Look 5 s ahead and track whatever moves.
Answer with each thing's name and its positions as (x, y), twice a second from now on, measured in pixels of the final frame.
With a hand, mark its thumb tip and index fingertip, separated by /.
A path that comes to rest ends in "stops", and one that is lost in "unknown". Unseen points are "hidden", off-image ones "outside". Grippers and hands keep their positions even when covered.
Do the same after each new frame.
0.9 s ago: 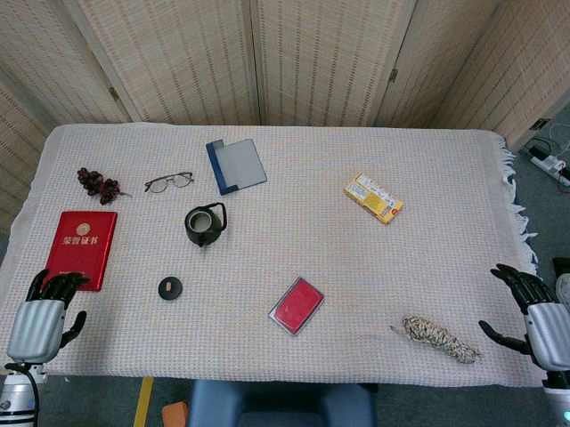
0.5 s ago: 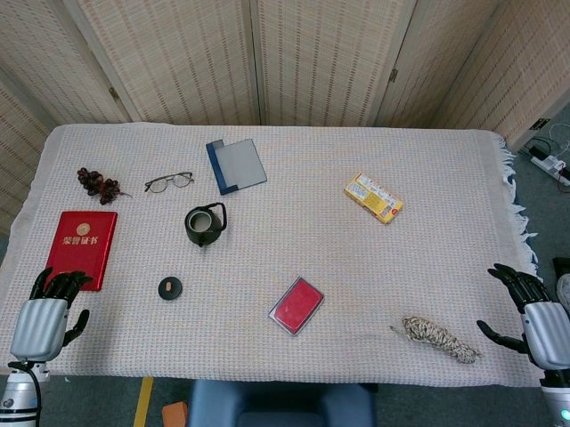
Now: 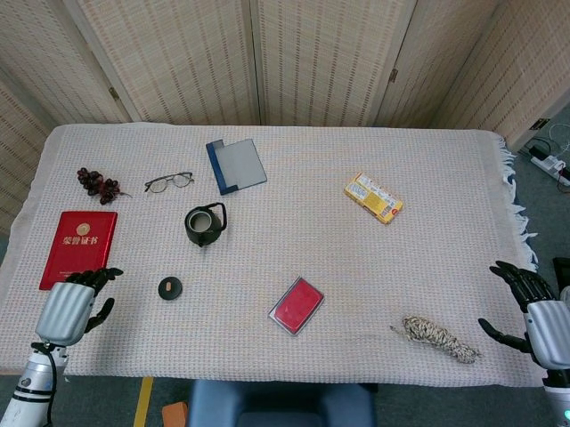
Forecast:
round black teapot lid: (170, 288) (170, 288) (170, 288) (170, 288) (170, 288) (170, 284) (170, 268) (177, 241) (192, 225) (201, 221) (203, 221)
left robot hand: (111, 299)/(122, 272) (153, 299)/(169, 273) (167, 302)/(186, 274) (164, 303)/(181, 274) (166, 300)/(180, 276) (167, 294)/(178, 272) (167, 278)/(178, 256) (174, 252)/(185, 228) (188, 236)/(198, 212) (196, 233)/(207, 209) (198, 232)/(208, 208)
right robot hand: (479, 319)/(490, 268) (478, 319)/(488, 267) (481, 320)/(491, 270) (480, 320)/(490, 271) (482, 320)/(493, 271) (483, 320)/(494, 271) (483, 320)/(494, 271) (485, 322)/(496, 273) stops

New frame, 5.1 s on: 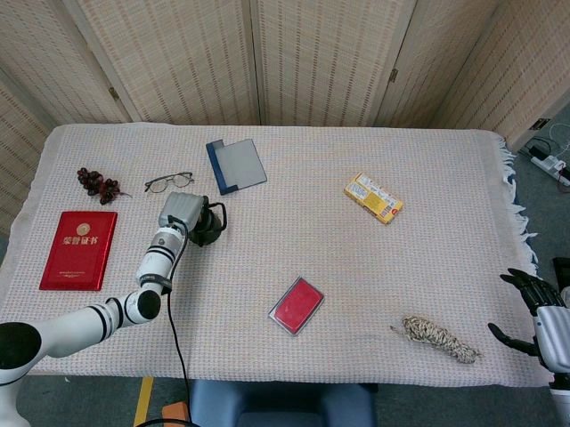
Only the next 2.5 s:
left robot hand: (198, 232)/(208, 208) (197, 233)/(208, 206) (190, 239)/(204, 206) (190, 248)/(200, 215) (191, 250)/(202, 217) (182, 244)/(192, 213)

